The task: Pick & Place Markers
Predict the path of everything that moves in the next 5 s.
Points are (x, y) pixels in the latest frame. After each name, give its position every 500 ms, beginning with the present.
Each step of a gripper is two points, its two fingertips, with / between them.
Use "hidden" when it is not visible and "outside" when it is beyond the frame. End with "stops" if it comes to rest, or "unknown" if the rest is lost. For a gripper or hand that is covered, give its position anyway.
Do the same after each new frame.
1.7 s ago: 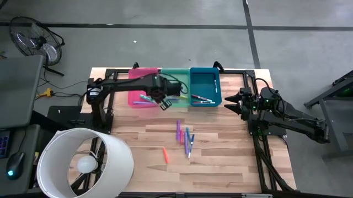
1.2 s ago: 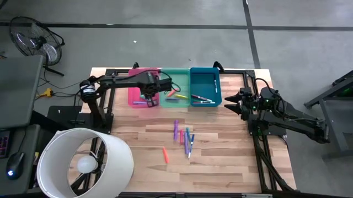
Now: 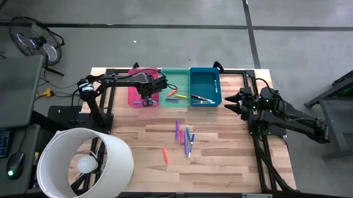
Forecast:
robot's left gripper: (145, 89)/(146, 93) (146, 87)/(148, 94) (151, 97)/(157, 101) (163, 114)/(169, 116) (175, 122)/(181, 125) (177, 125)/(184, 128) (175, 126)/(181, 128) (175, 128)/(181, 130) (174, 128)/(180, 130) (172, 129)/(178, 131) (172, 131)/(178, 133)

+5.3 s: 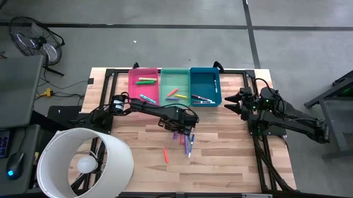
purple marker: (176, 130) (177, 130) (177, 130) (178, 127) (177, 109) (167, 94) hidden hidden hidden hidden (142, 84)
robot's left gripper: (172, 132)/(178, 134) (175, 134)/(177, 134) (175, 134)/(177, 135) (177, 126)/(179, 127) (180, 109)/(181, 110) (167, 91)/(168, 93) (156, 92)/(157, 94) (144, 93)/(145, 95) (143, 90)/(143, 92) (143, 87)/(144, 94) (148, 97)/(152, 103)

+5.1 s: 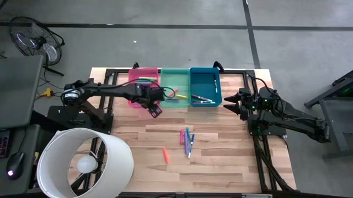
orange marker: (165, 155) (165, 155) (165, 155) (165, 155) (165, 155) (165, 155) (165, 155) (166, 155) (166, 156) (169, 150) (174, 135)
robot's left gripper: (150, 102)/(154, 107) (157, 119)/(162, 122) (160, 137)/(167, 137) (165, 146)/(172, 147) (160, 152)/(167, 152) (161, 152)/(168, 151) (162, 155)/(169, 154) (164, 155)/(167, 154) (167, 155)/(167, 155) (168, 152)/(169, 152) (175, 135)/(176, 135)

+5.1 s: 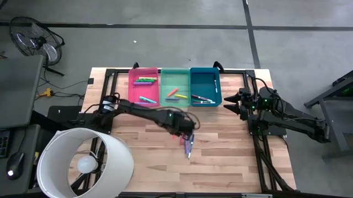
orange marker: (175, 131) (178, 111) hidden hidden hidden hidden hidden hidden hidden (173, 81) (173, 81)
robot's left gripper: (177, 130)/(178, 130) (180, 109)/(181, 109) (177, 100)/(177, 101) (174, 94)/(174, 94) (172, 88)/(172, 89) (173, 85)/(173, 87) (172, 83)/(172, 88) (172, 89)/(173, 95) (175, 105)/(178, 109) (175, 116)/(180, 119) (174, 127)/(180, 129)

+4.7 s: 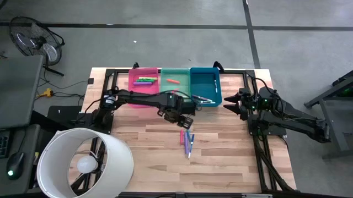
robot's left gripper: (174, 120)/(180, 123) (174, 131)/(180, 132) (179, 135)/(185, 136) (178, 136)/(184, 137) (179, 136)/(184, 138) (177, 136)/(182, 138) (178, 139)/(184, 141) (178, 139)/(182, 141) (178, 141)/(182, 143) stops

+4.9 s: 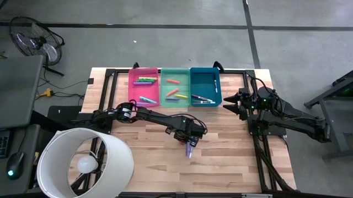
pink marker: (183, 137) (183, 137) (184, 137) hidden hidden hidden (172, 91) hidden hidden hidden hidden
robot's left gripper: (180, 142)/(180, 143) (180, 142)/(180, 142) (180, 138)/(181, 139) (178, 126)/(179, 126) (174, 106)/(175, 106) (171, 93)/(171, 93) (171, 92)/(171, 92) (169, 97)/(169, 99) (171, 99)/(171, 101) (172, 94)/(173, 99) (176, 97)/(178, 103)

